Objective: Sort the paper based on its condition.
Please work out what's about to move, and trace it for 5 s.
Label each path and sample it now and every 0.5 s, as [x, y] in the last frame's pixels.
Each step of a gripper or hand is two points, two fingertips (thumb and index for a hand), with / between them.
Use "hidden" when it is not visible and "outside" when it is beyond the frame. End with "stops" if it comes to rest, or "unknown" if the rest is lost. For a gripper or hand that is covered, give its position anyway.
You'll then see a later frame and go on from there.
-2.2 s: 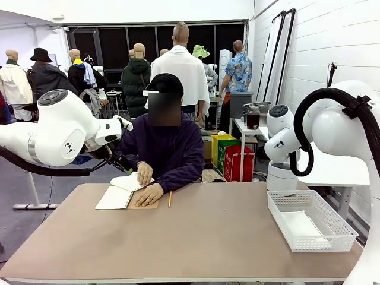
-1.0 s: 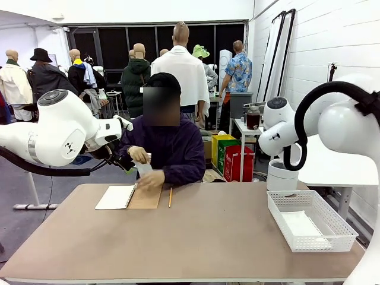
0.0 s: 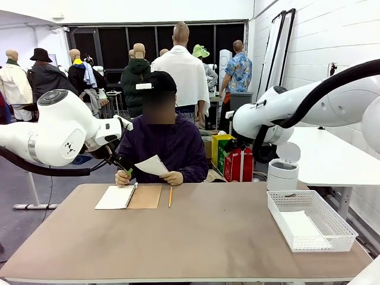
white torn notebook sheet: [153, 166] [152, 167] [152, 167] [154, 165] [156, 164] [173, 167] [192, 168] [198, 169] [198, 170] [199, 172] [200, 173]
hand on the left: [128, 177]/[129, 181] [128, 177]/[129, 181] [130, 175]/[131, 179] [135, 173]/[137, 177] [140, 170]/[142, 174] [137, 172]/[136, 179] [136, 174]/[134, 180] [135, 174]/[134, 180] [136, 175]/[134, 181] [138, 177]/[134, 182] [140, 180]/[134, 182]
hand on the right: [161, 175]/[160, 177] [161, 175]/[159, 177] [163, 174]/[160, 177] [165, 173]/[163, 175] [168, 171]/[165, 174] [181, 170]/[177, 174] [192, 166]/[188, 174] [195, 167]/[191, 176] [195, 167]/[191, 176] [196, 169]/[192, 178] [196, 170]/[193, 179]
robot's right gripper: [242, 150]/[227, 154] [246, 149]/[230, 153] [244, 151]/[229, 155] [239, 155]/[225, 160] [234, 162]/[221, 168] [231, 165]/[219, 172] [231, 164]/[219, 171] [231, 164]/[219, 171] [234, 167]/[219, 168] [231, 174]/[215, 163] [231, 174]/[215, 163]

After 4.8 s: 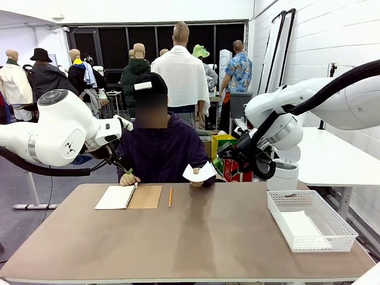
white torn notebook sheet: [199, 173] [201, 174] [202, 175] [203, 175] [202, 175] [202, 177] [210, 176] [238, 176] [258, 180] [263, 182] [274, 185]
hand on the right: [196, 169]/[192, 179] [196, 171]/[193, 180] [197, 171]/[194, 181] [197, 172]/[194, 181] [197, 172]/[194, 181] [197, 172]/[193, 181] [194, 172]/[190, 179] [168, 174]/[165, 178] [147, 181]/[146, 185] [142, 186]/[141, 192] [141, 187]/[140, 193]
robot's right gripper: [231, 175]/[216, 163] [230, 175]/[214, 163] [222, 177]/[208, 162] [219, 178]/[208, 165] [214, 175]/[210, 170] [211, 174]/[211, 174] [214, 170]/[214, 170] [245, 165]/[244, 165] [267, 172]/[267, 172] [267, 172]/[267, 172] [275, 174]/[275, 174]

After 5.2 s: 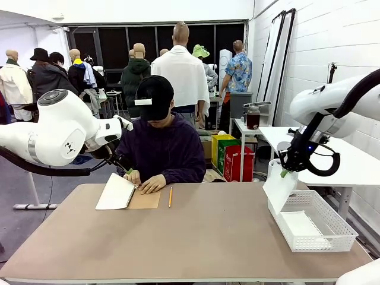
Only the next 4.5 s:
white torn notebook sheet: [280, 186] [290, 192] [291, 201] [293, 208] [295, 215] [300, 219] [308, 220] stops
hand on the left: [139, 185]/[135, 185] [139, 183]/[135, 185] [140, 179]/[137, 181] [126, 178]/[125, 180] [129, 183]/[128, 186] [129, 182]/[129, 185] [130, 179]/[128, 183] [141, 170]/[142, 176] [136, 174]/[136, 178] [127, 176]/[126, 180]
hand on the right: [140, 188]/[141, 193] [140, 188]/[141, 193] [141, 187]/[141, 192] [135, 181]/[137, 185] [137, 182]/[140, 185] [142, 179]/[141, 183] [144, 175]/[142, 179] [142, 169]/[138, 170] [138, 175]/[134, 178] [134, 185]/[132, 188]
robot's right gripper: [282, 176]/[282, 176] [294, 183]/[294, 183] [294, 190]/[294, 190] [294, 198]/[294, 198] [296, 207]/[296, 207] [304, 213]/[300, 212] [314, 216]/[294, 213] [322, 217]/[296, 214] stops

